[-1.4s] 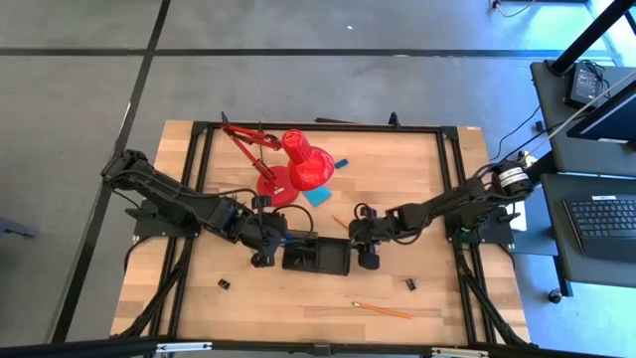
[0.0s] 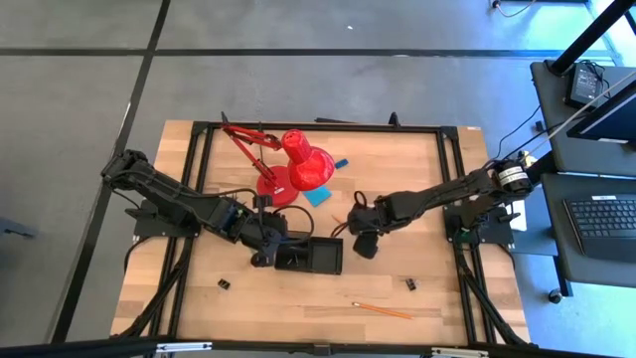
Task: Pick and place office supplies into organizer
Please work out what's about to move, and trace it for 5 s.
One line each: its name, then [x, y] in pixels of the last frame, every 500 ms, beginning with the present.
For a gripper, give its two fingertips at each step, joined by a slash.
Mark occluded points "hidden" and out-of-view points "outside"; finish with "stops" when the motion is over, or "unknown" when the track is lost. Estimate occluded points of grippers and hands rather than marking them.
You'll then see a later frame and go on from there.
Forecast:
robot's right gripper: [363, 236]/[367, 226] [369, 247]/[374, 238] [372, 255]/[377, 246] [375, 257]/[380, 248] [375, 256]/[380, 247] [373, 255]/[378, 246] [369, 254]/[376, 246] [368, 253]/[373, 248] [368, 251]/[373, 246] stops

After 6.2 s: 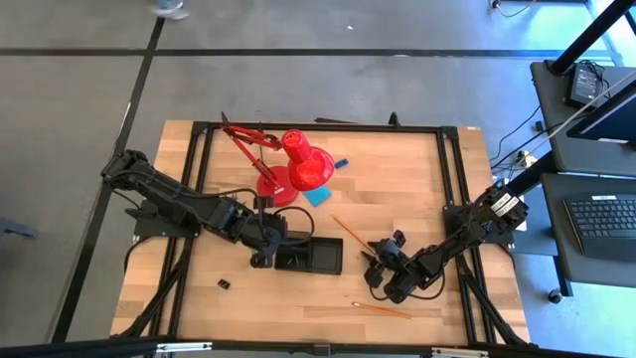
orange pencil: [353, 233] [353, 233] [353, 233] [353, 233] [353, 233] [353, 233] [353, 232] [357, 235] [361, 223] [362, 218] [357, 216]
robot's left gripper: [281, 229]/[281, 237] [281, 229]/[281, 237] [281, 229]/[281, 237] [281, 229]/[281, 237] [281, 229]/[281, 237] [281, 229]/[281, 237] [281, 229]/[281, 237] [281, 229]/[281, 237] [282, 229]/[281, 237] [281, 231]/[280, 239] [301, 231]/[299, 242]
robot's right gripper: [364, 254]/[371, 245] [365, 253]/[371, 245] [365, 249]/[371, 241] [367, 244]/[373, 236] [367, 243]/[372, 237] [368, 242]/[372, 237] [369, 240]/[370, 239] [369, 244]/[370, 243] [373, 232]/[373, 231] [381, 221]/[381, 220] [368, 228]/[369, 227]

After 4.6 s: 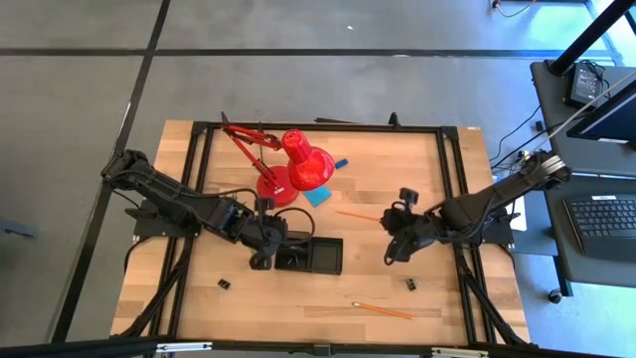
orange pencil: [363, 217] [355, 216] [348, 216] [343, 216] [341, 218] [340, 219] [339, 219] [332, 219] [309, 220] [304, 231] [302, 234]
red desk lamp: [291, 166] [291, 166] [291, 166] [291, 166] [291, 166] [291, 166] [291, 166] [288, 167] [278, 170] stops
robot's left gripper: [281, 232]/[281, 240] [305, 229]/[304, 239] [325, 224]/[323, 234] [327, 218]/[326, 229] [327, 207]/[327, 217] [327, 217]/[327, 218] [325, 219]/[325, 220] [319, 219]/[319, 220] [305, 224]/[305, 225] [303, 232]/[303, 233] [301, 237]/[301, 237]
robot's right gripper: [381, 222]/[381, 221] [365, 229]/[365, 228] [358, 225]/[359, 224] [357, 221]/[357, 219] [355, 221]/[355, 220] [355, 222]/[355, 220] [354, 225]/[355, 214] [368, 210]/[373, 192] [356, 219]/[361, 202] [349, 232]/[351, 212] [321, 243]/[320, 226]

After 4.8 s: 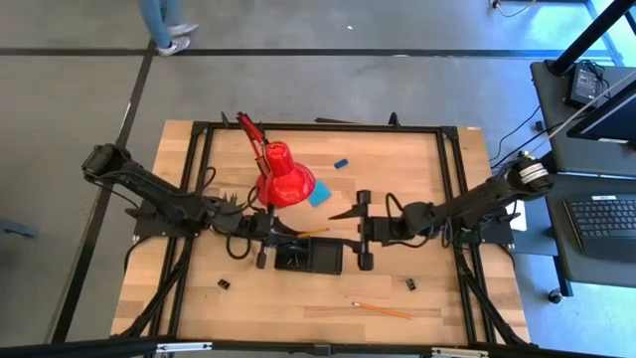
orange pencil: [302, 234] [302, 236] [301, 239] [302, 241] [300, 235] [302, 231] [302, 230] [304, 228] [308, 225] [313, 222] [313, 232]
robot's left gripper: [301, 236]/[301, 237] [301, 237]/[301, 238] [301, 237]/[300, 239] [298, 243]/[296, 250] [288, 237]/[286, 245] [285, 225]/[284, 233] [275, 220]/[274, 228] [268, 219]/[268, 227] stops
robot's right gripper: [329, 238]/[329, 219] [315, 248]/[313, 234] [312, 244]/[312, 242] [310, 243]/[310, 241] [307, 232]/[307, 231] [307, 232]/[307, 230] [307, 231]/[307, 229] [307, 231]/[307, 230] [305, 226]/[305, 225] [306, 225]/[305, 223] [308, 234]/[308, 233]

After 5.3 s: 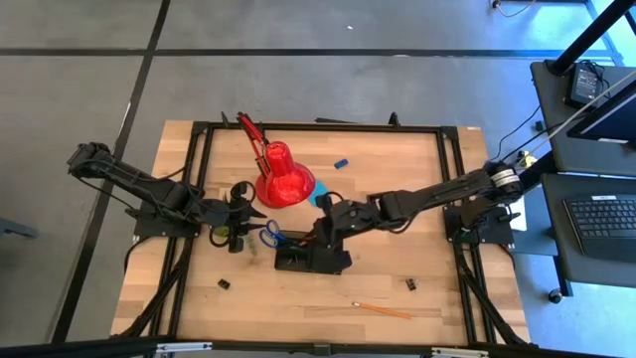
robot's right gripper: [305, 241]/[304, 239] [303, 242]/[303, 241] [303, 244]/[302, 241] [301, 244]/[300, 240] [301, 244]/[299, 234] [307, 244]/[302, 225] [333, 252]/[332, 231] [359, 281]/[360, 261] [407, 280]/[415, 267] [412, 284]/[421, 277] [409, 288]/[418, 281]

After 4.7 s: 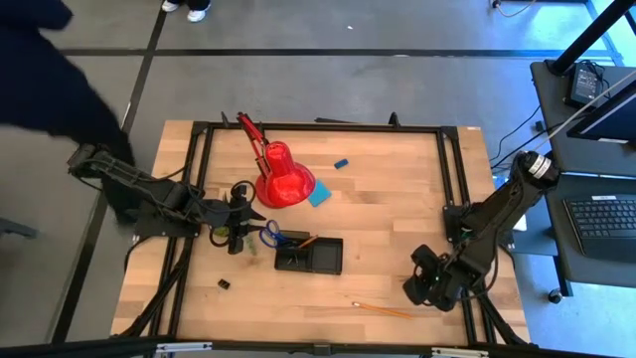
black binder clip: hidden hidden hidden hidden hidden hidden [408, 278] [371, 272] [338, 263] [317, 256] [308, 247]
robot's left gripper: [266, 220]/[266, 227] [266, 220]/[266, 227] [266, 220]/[266, 227] [266, 220]/[266, 227] [266, 220]/[266, 227] [266, 220]/[266, 227] [266, 220]/[266, 227] [267, 220]/[267, 227] [273, 247]/[270, 254] [296, 245]/[294, 255] [302, 237]/[301, 249]
robot's right gripper: [409, 286]/[418, 279] [407, 285]/[415, 278] [410, 285]/[419, 278] [413, 289]/[422, 283] [417, 285]/[420, 283] [418, 284]/[418, 284] [414, 283]/[414, 283] [375, 276]/[375, 276] [342, 263]/[342, 263] [322, 258]/[322, 258] [313, 247]/[313, 247]

